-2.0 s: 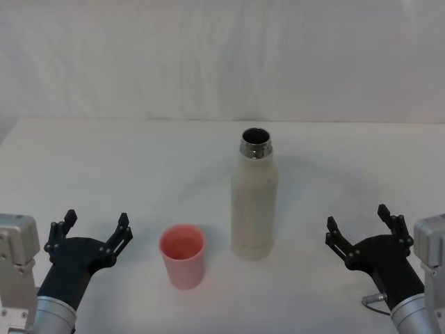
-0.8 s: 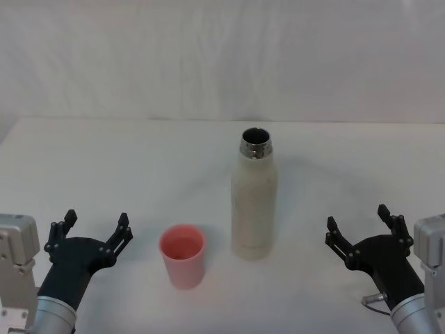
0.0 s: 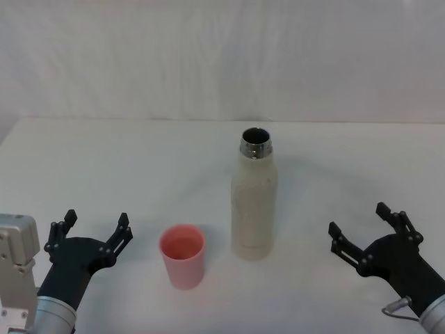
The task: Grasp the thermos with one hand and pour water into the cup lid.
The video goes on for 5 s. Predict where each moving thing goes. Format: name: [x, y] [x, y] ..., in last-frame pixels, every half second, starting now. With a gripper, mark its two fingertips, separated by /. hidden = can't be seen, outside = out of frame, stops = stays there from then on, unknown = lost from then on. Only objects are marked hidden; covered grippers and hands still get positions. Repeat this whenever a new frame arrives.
robot's right gripper: [334, 225]/[379, 209] [315, 240]/[354, 216] [299, 239]/[336, 214] [286, 237]/[321, 212] [271, 228]/[306, 204] [257, 218]/[291, 195] [249, 211]/[283, 189] [244, 207]/[278, 187] [239, 205]/[272, 185] [233, 203]/[267, 183] [235, 203]/[268, 183]

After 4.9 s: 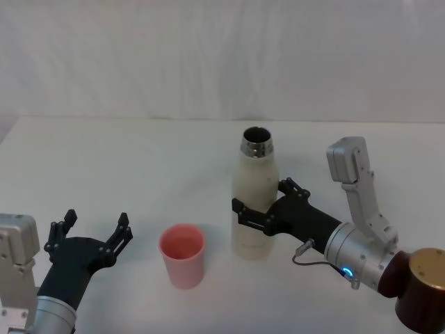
cream thermos with steel neck: [255, 196] [257, 194] [254, 193] [254, 194] [260, 193] [272, 189] [271, 190] [261, 194] [255, 198] [258, 201] [261, 204]
robot's right gripper: [234, 203]/[268, 183] [235, 200]/[268, 180] [231, 198]/[264, 178] [232, 197]/[264, 179] [236, 196]/[269, 177] [249, 195]/[284, 170] [248, 206]/[280, 172] [247, 210]/[275, 172] [238, 214]/[261, 173] [239, 220]/[257, 178] [245, 224]/[259, 182]

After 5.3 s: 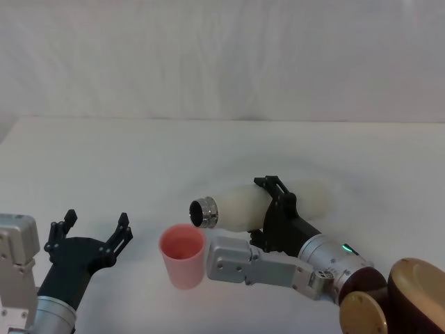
cream thermos with steel neck: [261, 205] [261, 202] [260, 201] [259, 200] [258, 198] [257, 197] [258, 196] [258, 195] [258, 194] stops
robot's right gripper: [246, 226]/[258, 184] [246, 223]/[256, 181] [245, 222]/[254, 180] [247, 219]/[253, 179] [246, 218]/[251, 178] [245, 218]/[249, 177] [246, 218]/[249, 177] [247, 217]/[249, 177] stops

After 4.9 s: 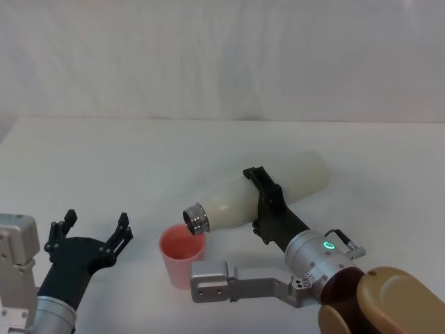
cream thermos with steel neck: [259, 191] [259, 191] [259, 189] [258, 189] [258, 188] [258, 187] [257, 188] [268, 187] [279, 186] [290, 184] [302, 180]
robot's right gripper: [248, 214]/[248, 174] [249, 213]/[248, 174] [249, 212]/[248, 173] [248, 211]/[247, 172] [248, 210]/[247, 171] [249, 210]/[247, 171] [248, 211]/[247, 172] [250, 211]/[251, 172] [249, 207]/[262, 165] [272, 200]/[299, 159] [289, 193]/[326, 159]

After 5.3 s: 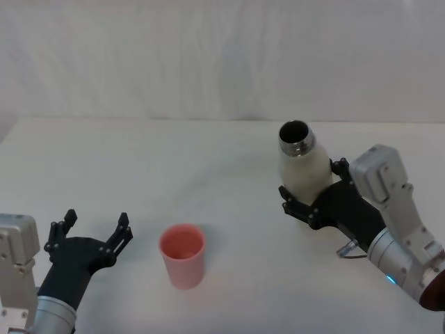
cream thermos with steel neck: [309, 178] [290, 182] [278, 186] [276, 191] [275, 195] [274, 198] stops
robot's right gripper: [284, 190]/[323, 162] [261, 187]/[298, 165] [255, 187]/[290, 169] [253, 194]/[288, 177] [253, 198]/[287, 181] [252, 200]/[286, 183] [249, 203]/[283, 185] [249, 203]/[285, 184] [249, 203]/[285, 185] [256, 209]/[293, 190] [267, 227]/[306, 205]

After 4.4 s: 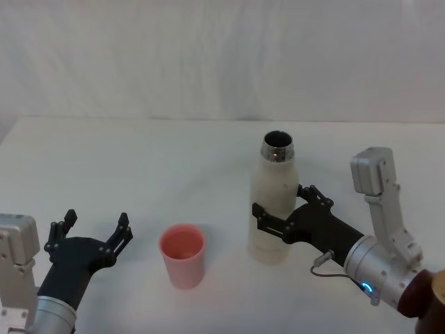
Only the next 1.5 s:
robot's right gripper: [255, 207]/[291, 189] [264, 222]/[302, 200] [273, 257]/[313, 233] [276, 262]/[316, 239]

